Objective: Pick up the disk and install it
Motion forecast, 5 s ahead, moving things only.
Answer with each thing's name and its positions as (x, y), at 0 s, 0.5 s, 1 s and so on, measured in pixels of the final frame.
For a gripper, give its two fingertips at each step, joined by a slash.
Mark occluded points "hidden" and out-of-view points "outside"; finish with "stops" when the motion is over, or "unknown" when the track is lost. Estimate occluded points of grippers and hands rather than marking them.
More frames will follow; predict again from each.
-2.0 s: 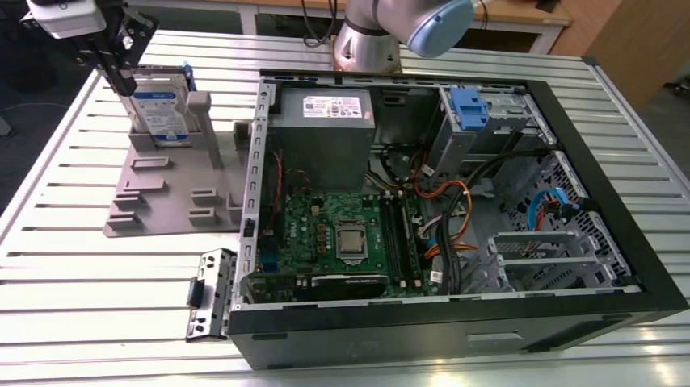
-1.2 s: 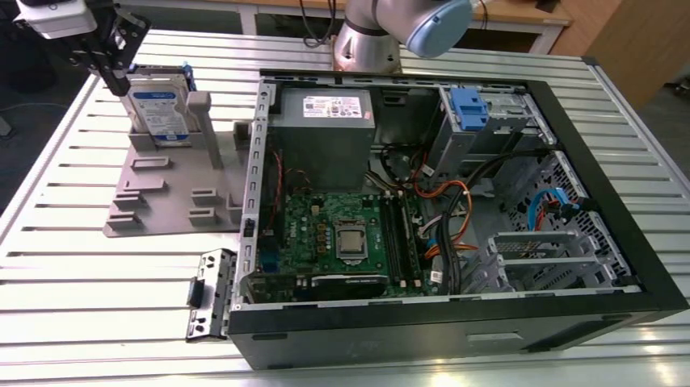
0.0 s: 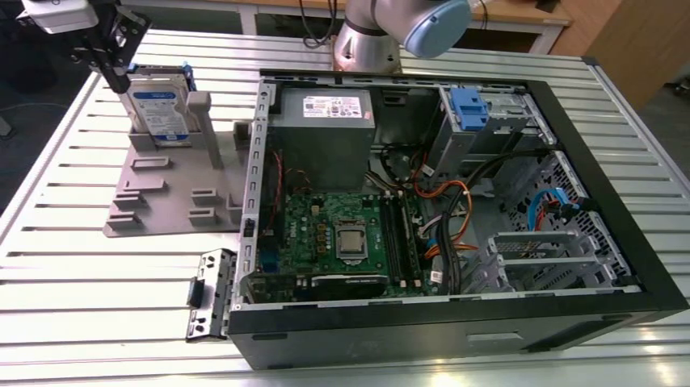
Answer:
gripper: (124, 89)/(124, 89) (129, 87)/(129, 87) (133, 85)/(133, 85) (137, 86)/(137, 86) stops

